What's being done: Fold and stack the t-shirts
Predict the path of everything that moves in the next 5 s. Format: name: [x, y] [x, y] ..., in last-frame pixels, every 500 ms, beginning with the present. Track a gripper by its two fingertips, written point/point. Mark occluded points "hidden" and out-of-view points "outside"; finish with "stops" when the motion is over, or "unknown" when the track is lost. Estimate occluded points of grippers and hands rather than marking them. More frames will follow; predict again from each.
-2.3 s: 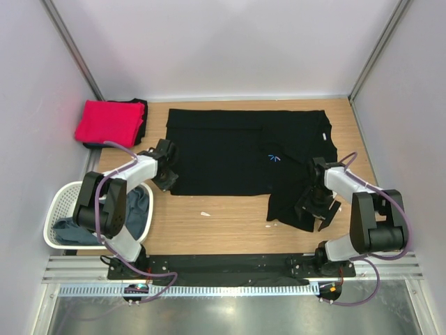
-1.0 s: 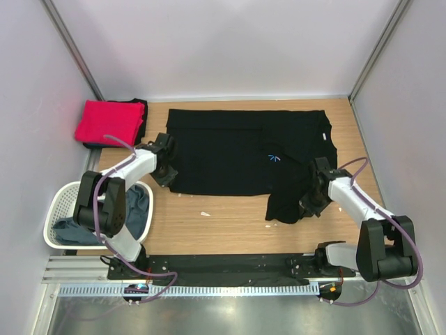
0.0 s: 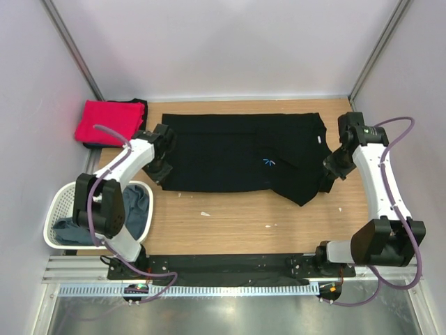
black t-shirt: [249, 154] [247, 154] [245, 148] [244, 145] [244, 143] [243, 141] stops
robot's left gripper: [161, 184]/[161, 184] [161, 189]/[161, 189] [162, 170]/[162, 170] [161, 157]/[161, 157] [159, 151]/[160, 151] [159, 147]/[159, 147] [158, 142]/[158, 142] [159, 141]/[159, 141] [158, 144]/[158, 144] [151, 143]/[168, 134] [173, 131]/[195, 123]
robot's right gripper: [328, 177]/[328, 178] [325, 173]/[325, 173] [325, 147]/[326, 147] [322, 137]/[322, 137] [317, 125]/[318, 125] [310, 127]/[310, 127] [309, 128]/[309, 128] [309, 122]/[310, 122] [308, 122]/[308, 122] [298, 109]/[315, 119] [299, 140]/[317, 149]

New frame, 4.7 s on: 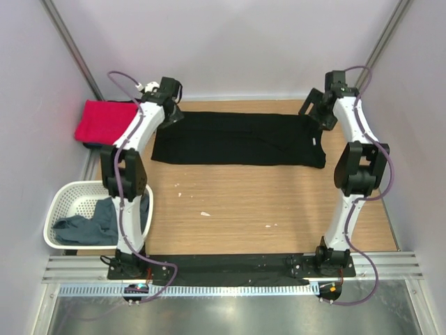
black t-shirt: [240, 139] [240, 139] [240, 139] [240, 139] [240, 139] [240, 139] [240, 139] [240, 139] [240, 139] [238, 146] [241, 157]
robot's left gripper: [153, 132]/[173, 122] [182, 142]/[203, 136] [180, 156]/[200, 150] [177, 160]/[197, 154] [175, 160]/[194, 153] [173, 159]/[193, 153] [170, 158]/[191, 152] [169, 148]/[190, 142] [177, 135]/[198, 129] [178, 148]/[198, 142] [200, 184]/[221, 181]
robot's right gripper: [300, 118]/[318, 128] [299, 146]/[315, 153] [304, 151]/[316, 156] [315, 147]/[315, 148] [317, 147]/[319, 147] [311, 123]/[324, 128] [295, 124]/[305, 130] [292, 124]/[306, 133] [278, 111]/[293, 121] [274, 133]/[289, 142] [272, 122]/[288, 129]

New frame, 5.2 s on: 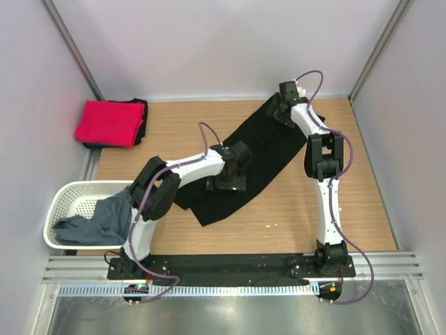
black t-shirt: [245, 163] [238, 171] [236, 174] [240, 173] [246, 171] stops
robot's left gripper: [215, 193]/[237, 193] [230, 215]/[254, 218] [214, 184]/[239, 188] [211, 203]/[233, 208] [233, 210]/[255, 213] [235, 200]/[260, 198] [245, 224]/[267, 220] [249, 228]/[265, 223] [252, 227]/[263, 224] [250, 227]/[258, 225] [250, 225]/[258, 224]
robot's right gripper: [269, 118]/[285, 125] [246, 111]/[261, 118] [244, 98]/[262, 105] [243, 130]/[262, 135] [237, 124]/[255, 128] [229, 117]/[249, 121] [257, 138]/[278, 144] [265, 171]/[284, 177] stops

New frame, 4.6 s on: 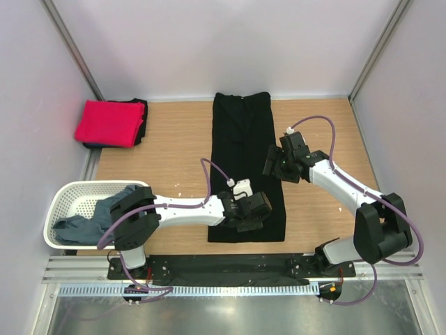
black t-shirt: [246, 170] [246, 170] [246, 170] [244, 171] [242, 172] [242, 172] [242, 172] [242, 172] [242, 170] [242, 155] [242, 146]
robot's left gripper: [250, 226]/[259, 225] [251, 225]/[256, 224] [250, 227]/[250, 227] [248, 229]/[248, 228] [238, 229]/[248, 225] [196, 212]/[214, 206] [194, 238]/[209, 232] [201, 239]/[211, 235] [206, 237]/[207, 237] [216, 196]/[216, 195] [213, 160]/[213, 160]
robot's right gripper: [263, 173]/[282, 178] [263, 174]/[281, 180] [259, 174]/[277, 180] [257, 172]/[276, 178] [260, 176]/[280, 181] [270, 207]/[289, 214] [274, 233]/[286, 238] [274, 240]/[281, 243] [276, 241]/[277, 241] [260, 194]/[261, 194] [266, 153]/[266, 154]

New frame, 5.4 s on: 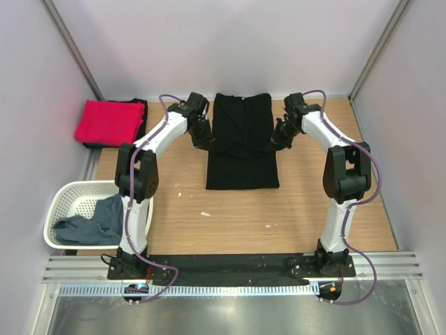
robot's left gripper: [214, 151]/[214, 151] [212, 152]/[212, 152] [213, 148]/[213, 148] [213, 144]/[214, 144] [208, 139]/[218, 136] [201, 135]/[218, 126] [204, 159]/[221, 149] [194, 158]/[211, 148] [189, 160]/[206, 149] [193, 155]/[210, 145] [220, 143]/[232, 134]
robot's right gripper: [268, 151]/[268, 151] [270, 150]/[270, 150] [269, 146]/[270, 146] [271, 142]/[271, 142] [267, 130]/[273, 134] [260, 130]/[274, 138] [239, 134]/[252, 142] [237, 141]/[250, 149] [234, 126]/[247, 135] [234, 108]/[249, 115] [252, 131]/[268, 139]

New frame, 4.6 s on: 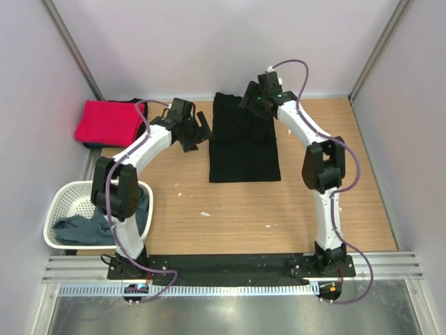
robot's left gripper: [200, 148]/[215, 139] [223, 143]/[234, 134] [226, 137]/[237, 127] [222, 132]/[233, 123] [211, 112]/[227, 107] [207, 137]/[219, 134] [213, 140]/[215, 139] [214, 136]/[214, 136] [202, 142]/[215, 138] [207, 170]/[219, 163] [210, 184]/[218, 180]
robot's right gripper: [239, 107]/[255, 115] [251, 137]/[267, 145] [249, 127]/[263, 135] [254, 124]/[269, 133] [257, 120]/[275, 127] [260, 167]/[278, 173] [264, 172]/[279, 176] [265, 173]/[280, 177] [265, 172]/[284, 178] [271, 170]/[290, 177] [275, 180]/[291, 185]

